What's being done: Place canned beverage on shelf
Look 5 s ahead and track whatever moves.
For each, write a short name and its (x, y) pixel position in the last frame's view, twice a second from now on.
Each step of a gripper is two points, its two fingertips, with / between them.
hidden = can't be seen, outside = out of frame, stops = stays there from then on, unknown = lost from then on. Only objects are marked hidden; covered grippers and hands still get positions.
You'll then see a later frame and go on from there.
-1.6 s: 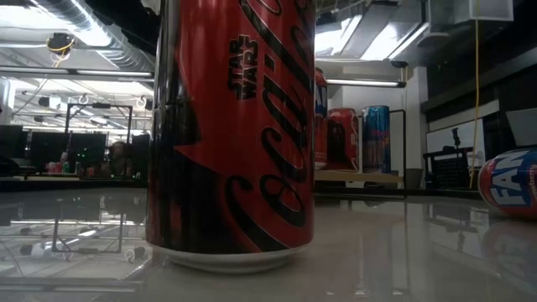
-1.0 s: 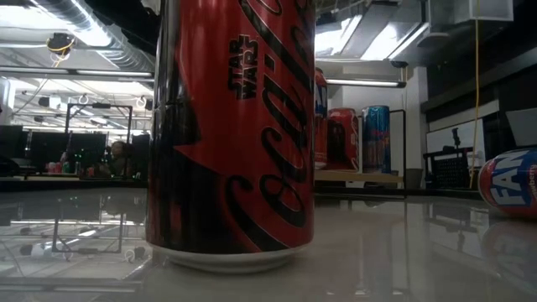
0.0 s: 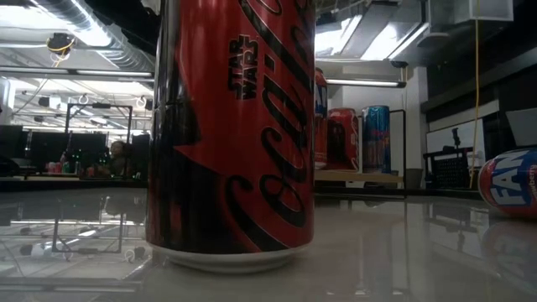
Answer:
orange Fanta can: (527, 182) (527, 182) (527, 182) (519, 183) (505, 183) (485, 182) (460, 181) (418, 180) (363, 178) (338, 178) (335, 178)

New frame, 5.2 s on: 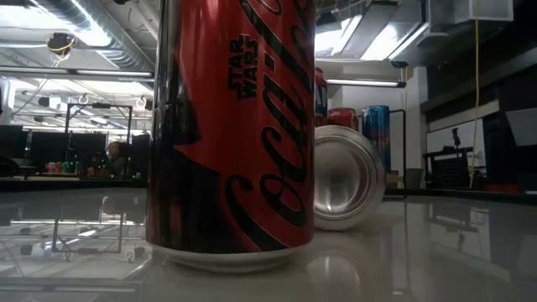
red cola can: hidden hidden hidden hidden hidden (358, 34) (354, 77) (346, 92) (338, 107) (339, 113) (339, 117)
left gripper: outside outside outside outside outside outside (326, 76)/(378, 61) (319, 90)/(370, 79) (312, 104)/(361, 97) (314, 109)/(363, 103) (315, 112)/(364, 107)
right gripper: outside outside outside outside outside (450, 43)/(459, 45) (453, 56)/(462, 60) (420, 89)/(430, 92) (386, 121)/(398, 125) (380, 132)/(389, 134) (375, 140)/(383, 141)

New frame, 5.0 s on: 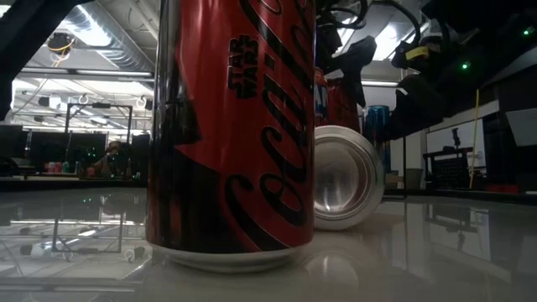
red cola can: (339, 117) (339, 117) (339, 117) (339, 117) (343, 127) (347, 133) stops
left gripper: (315, 112)/(364, 107) (315, 112)/(364, 107) (315, 112)/(364, 107) (315, 112)/(365, 107) (307, 110)/(367, 106) (292, 106)/(373, 101) (289, 88)/(374, 82) (282, 71)/(354, 63) (281, 70)/(340, 63) (285, 86)/(339, 83) (285, 98)/(340, 96)
right gripper: (375, 140)/(383, 141) (374, 140)/(382, 141) (368, 142)/(376, 144) (364, 144)/(373, 146) (363, 145)/(372, 147) (363, 145)/(372, 147) (363, 143)/(372, 144) (362, 140)/(370, 142) stops

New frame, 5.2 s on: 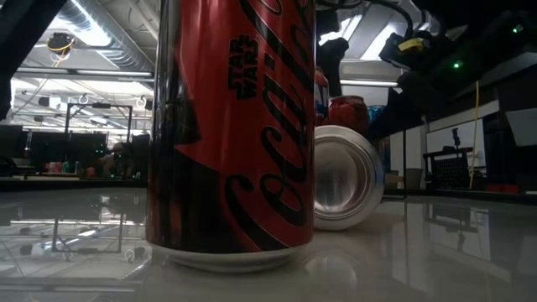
red cola can: (347, 133) (345, 133) (345, 133) (345, 132) (346, 132) (347, 132) (347, 132) (347, 132) (347, 132) (343, 132) (336, 133)
left gripper: (285, 102)/(340, 101) (285, 104)/(337, 102) (285, 104)/(336, 102) (285, 104)/(337, 102) (285, 101)/(340, 99) (287, 101)/(343, 98) (282, 105)/(335, 102) (280, 105)/(332, 103) (276, 99)/(327, 96) (273, 86)/(323, 80) outside
right gripper: (360, 138)/(368, 141) (358, 131)/(366, 134) (363, 129)/(371, 132) (361, 119)/(369, 123) (361, 109)/(368, 113) (366, 113)/(375, 116) (368, 115)/(377, 118) (365, 108)/(373, 112) (365, 103)/(372, 107) (366, 104)/(373, 108) (357, 113)/(365, 117)

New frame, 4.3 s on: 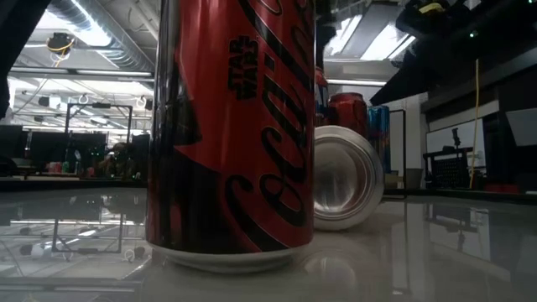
red cola can: (347, 132) (339, 132) (331, 133) (325, 133) stops
right gripper: (369, 100)/(376, 104) (360, 109)/(368, 113) (351, 118)/(360, 123) (347, 125)/(356, 129) (359, 123)/(367, 126) stops

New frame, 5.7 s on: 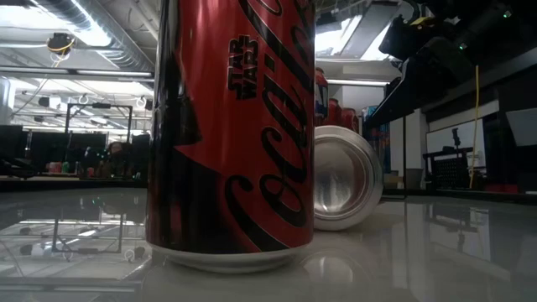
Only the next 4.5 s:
silver Diet Coke can: hidden hidden (38, 154) (66, 75) hidden hidden hidden hidden hidden (336, 3)
left gripper: outside outside (0, 151)/(18, 159) (39, 58)/(101, 65) outside outside outside outside outside outside

